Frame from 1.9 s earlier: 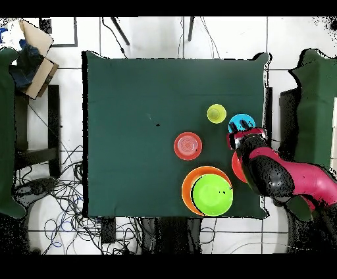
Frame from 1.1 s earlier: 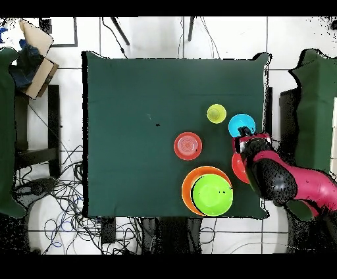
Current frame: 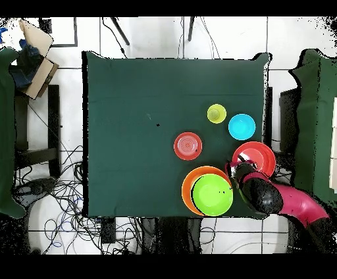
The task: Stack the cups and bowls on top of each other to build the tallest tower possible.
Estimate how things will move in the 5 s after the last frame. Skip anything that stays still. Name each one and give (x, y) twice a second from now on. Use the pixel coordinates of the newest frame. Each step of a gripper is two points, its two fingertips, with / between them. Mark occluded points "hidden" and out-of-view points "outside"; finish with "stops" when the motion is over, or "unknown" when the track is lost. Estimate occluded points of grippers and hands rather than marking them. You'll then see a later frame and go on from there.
large red bowl: (254, 163) (254, 163) (247, 166) (244, 157) (244, 155) (248, 157) (253, 159) (260, 158) (261, 158) (261, 160) (264, 163)
green bowl: (212, 195) (212, 195) (209, 196) (211, 192) (211, 191) (209, 194) (205, 196) (207, 194) (207, 196) stops
small blue bowl: (242, 127) (242, 127) (242, 126) (244, 121) stops
gripper: (227, 158)/(236, 157) (225, 165)/(235, 164) (219, 162)/(228, 160) (222, 153)/(226, 153) (224, 151)/(224, 151) (220, 152)/(229, 150) (224, 155)/(233, 153) (231, 161)/(240, 160) (239, 166)/(249, 165) (227, 165)/(236, 164) (224, 162)/(224, 162)

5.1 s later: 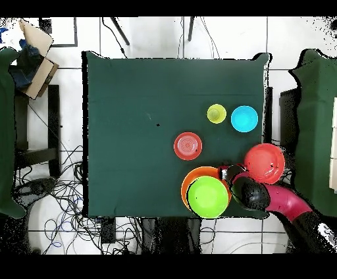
gripper: (223, 162)/(223, 162) (224, 162)/(224, 162) (224, 162)/(224, 162) (224, 161)/(224, 161) (230, 160)/(230, 160) (237, 153)/(237, 153) (239, 152)/(239, 152) (246, 147)/(246, 147) (226, 132)/(226, 132) (213, 129)/(213, 129) (217, 125)/(217, 125)

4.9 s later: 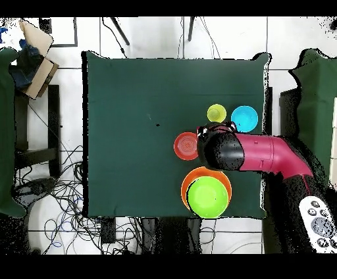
small red bowl: (188, 146) (188, 146) (188, 146) (188, 146) (188, 146) (189, 146) (194, 148) (195, 147) (197, 147) (201, 147) (202, 147)
gripper: (216, 125)/(216, 125) (217, 127)/(217, 127) (210, 139)/(210, 139) (199, 146)/(199, 146) (192, 147)/(192, 147) (185, 149)/(195, 149) (190, 151)/(199, 151) (192, 149)/(201, 149) (193, 148)/(203, 148) (206, 143)/(216, 144) (212, 141)/(222, 142)

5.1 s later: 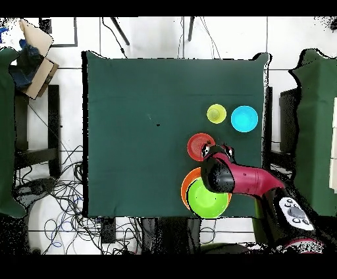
small red bowl: (202, 147) (202, 147) (203, 149) (201, 148) (200, 142) (208, 143) (216, 152) (223, 164) (229, 184) (220, 200) (207, 195)
gripper: (211, 141)/(221, 142) (205, 144)/(215, 144) (206, 142)/(216, 143) (207, 143)/(212, 143) (212, 138)/(212, 138) (224, 144)/(224, 144) (235, 152)/(235, 152) (240, 160)/(240, 160) (247, 183)/(247, 183) (236, 197)/(236, 197) (222, 202)/(229, 201)

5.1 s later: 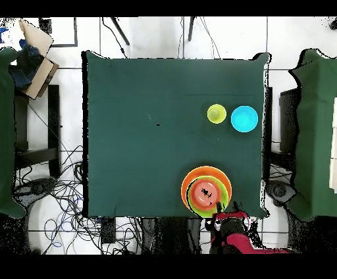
gripper: (220, 202)/(231, 202) (222, 203)/(234, 202) (225, 193)/(237, 193) (224, 173)/(236, 173) (220, 137)/(232, 136) (215, 107)/(226, 107) (204, 91)/(215, 91) (206, 96)/(216, 96) (219, 107)/(229, 108) (217, 113)/(227, 113) (215, 110)/(225, 109)

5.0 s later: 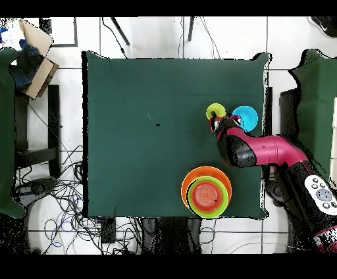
yellow-green cup: (215, 113) (218, 110) (214, 112) (213, 114) (207, 120) (209, 121) (208, 119) (204, 115) (206, 112) (210, 114) (217, 122)
gripper: (215, 110)/(225, 109) (217, 102)/(227, 102) (213, 104)/(223, 104) (213, 106)/(222, 106) (212, 115)/(222, 115) (211, 119)/(222, 117) (201, 119)/(211, 118) (197, 110)/(206, 109) (199, 107)/(209, 106) (205, 111)/(215, 110) (216, 121)/(227, 120)

